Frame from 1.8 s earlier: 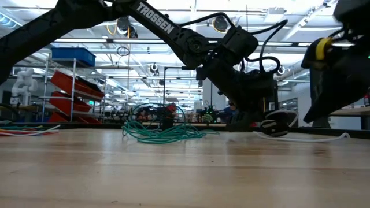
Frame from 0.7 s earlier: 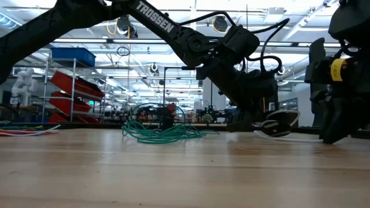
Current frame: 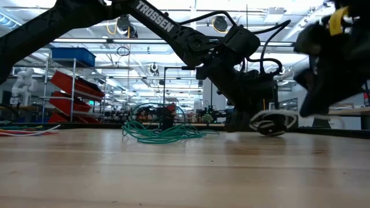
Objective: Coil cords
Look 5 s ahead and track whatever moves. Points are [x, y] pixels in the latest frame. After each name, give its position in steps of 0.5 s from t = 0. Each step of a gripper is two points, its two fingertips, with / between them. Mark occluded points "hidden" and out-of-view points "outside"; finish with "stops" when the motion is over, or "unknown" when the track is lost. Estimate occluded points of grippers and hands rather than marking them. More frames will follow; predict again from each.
black spool: [273, 124] [268, 124] [263, 112] [260, 97] [261, 72] [261, 38] [254, 11] [243, 1] [230, 1] [217, 2] hidden
white cord: [286, 120] [284, 112] [286, 109] [282, 83] [283, 52] [275, 27] [258, 9] [244, 1] [231, 2] [219, 2] [308, 8]
robot's left gripper: [260, 119]/[260, 119] [256, 119]/[256, 119] [252, 105]/[252, 105] [253, 87]/[253, 87] [256, 67]/[256, 67] [250, 34]/[250, 34] outside outside outside outside outside
robot's right gripper: [304, 116]/[304, 116] [325, 98]/[325, 98] [355, 101]/[355, 101] [328, 63]/[328, 63] [326, 25]/[326, 25] outside outside outside outside outside outside

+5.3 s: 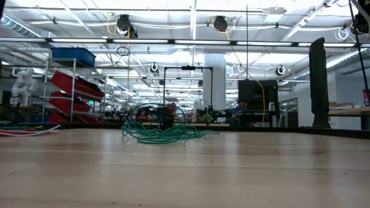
black spool: hidden hidden hidden hidden hidden hidden [274, 2] [273, 7] [267, 17] [262, 34] [256, 46]
white cord: [361, 12] [334, 25] [306, 38] [294, 36] [281, 38] [268, 40] [254, 43] [257, 38] [258, 37] [263, 43] [268, 47]
robot's left gripper: outside outside outside outside outside outside outside [260, 4]/[260, 4] [251, 17]/[251, 17] [249, 34]/[249, 34] [244, 44]/[244, 44]
robot's right gripper: outside [320, 8]/[320, 8] [306, 39]/[306, 39] [295, 40]/[295, 40] [274, 46]/[274, 46] [250, 57]/[250, 57] [247, 55]/[247, 55] [248, 52]/[248, 52] [248, 50]/[248, 50] [250, 47]/[250, 47] [266, 34]/[266, 34]

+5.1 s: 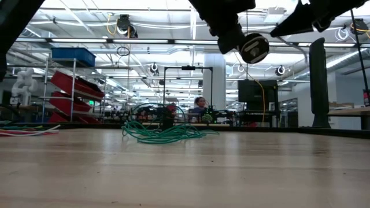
black spool: [254, 48] [250, 57] [275, 38] [286, 31] [292, 25] [289, 37] [286, 49] [286, 53] [295, 50] [299, 44] [282, 36]
white cord: [269, 48] [272, 55] [286, 47] [288, 41] [287, 36] [287, 48] [287, 60] [288, 63] [297, 59] [302, 53] [287, 44]
robot's left gripper: [242, 46]/[242, 46] [237, 56]/[237, 56] [262, 39]/[262, 39] [272, 27]/[272, 27] [277, 29]/[277, 29] [277, 30]/[277, 30] [273, 51]/[273, 51] [273, 56]/[273, 56] [278, 54]/[278, 54] [285, 49]/[285, 49] [265, 44]/[265, 44]
robot's right gripper: [271, 34]/[271, 34] [290, 44]/[290, 44] [293, 57]/[293, 57] [286, 51]/[286, 51] [284, 52]/[285, 52] [284, 49]/[286, 49] [290, 59]/[291, 59] [310, 72]/[311, 72] [319, 98]/[321, 98] [318, 99]/[321, 99] [305, 77]/[307, 77]

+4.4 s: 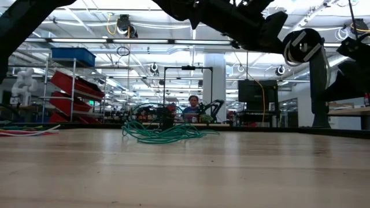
black spool: [303, 46] [286, 38] [269, 30] [259, 25] [259, 25] [259, 26] [254, 15] [237, 13] [218, 14] [202, 17] [194, 24]
white cord: [305, 54] [290, 45] [275, 37] [266, 31] [266, 32] [266, 34] [260, 23] [242, 21] [221, 22] [204, 24] [194, 29]
robot's left gripper: [285, 50]/[285, 50] [271, 45]/[271, 45] [247, 38]/[247, 38] [243, 30]/[243, 30] [244, 30]/[244, 30] [246, 28]/[246, 28] [238, 17]/[238, 17] [233, 8]/[233, 8] [208, 12]/[208, 12] [192, 28]/[192, 28] [185, 33]/[185, 33]
robot's right gripper: [318, 99]/[321, 99] [307, 80]/[309, 81] [301, 67]/[304, 67] [294, 68]/[298, 68] [288, 71]/[293, 70] [277, 73]/[281, 72] [274, 69]/[274, 69] [254, 63]/[254, 63] [219, 54]/[219, 54] [199, 58]/[199, 58] [190, 69]/[190, 69]

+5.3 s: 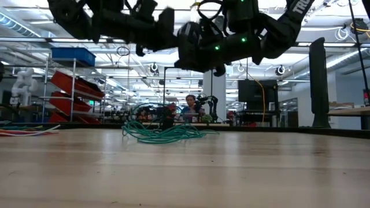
black spool: [191, 37] [189, 51] [191, 60] [191, 64] [190, 70] [189, 77] [187, 84] [186, 90] [192, 100] [199, 110] [210, 112]
white cord: [190, 39] [188, 53] [188, 61] [188, 64] [188, 71] [188, 78] [187, 87] [187, 93] [194, 103] [202, 113] [214, 116]
robot's left gripper: [184, 43]/[184, 43] [180, 56]/[180, 56] [181, 64]/[181, 64] [180, 67]/[180, 67] [181, 73]/[181, 73] [183, 82]/[183, 82] [175, 88]/[175, 88] [174, 91]/[174, 91] [172, 91]/[172, 91] [185, 100]/[185, 100] [203, 111]/[203, 111]
robot's right gripper: [178, 66]/[178, 66] [179, 79]/[179, 79] [174, 84]/[175, 85] [170, 84]/[175, 88] [169, 83]/[174, 87] [171, 81]/[176, 86] [167, 70]/[171, 76] [166, 62]/[170, 68] [182, 57]/[186, 64] [206, 52]/[210, 60] [220, 39]/[224, 49]

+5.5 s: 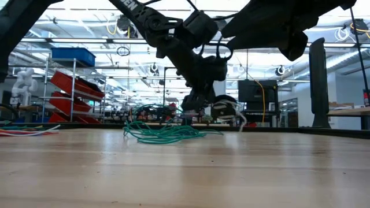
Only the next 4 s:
black spool: [224, 109] [235, 121] [238, 128] stops
white cord: [229, 113] [240, 122] [244, 129] stops
robot's left gripper: [216, 102]/[216, 102] [226, 122]/[226, 122] [229, 116]/[227, 126] [223, 96]/[221, 104] [220, 76]/[216, 79] [192, 53]/[193, 52] [163, 70]/[166, 70] [163, 50]/[166, 42] [160, 59]/[161, 53]
robot's right gripper: [226, 37]/[230, 46] [231, 32]/[234, 43] [249, 40]/[252, 50] [258, 47]/[260, 55] [259, 50]/[259, 55] [256, 51]/[256, 52] [230, 69]/[233, 67] [190, 85]/[192, 84] [191, 103]/[193, 101]

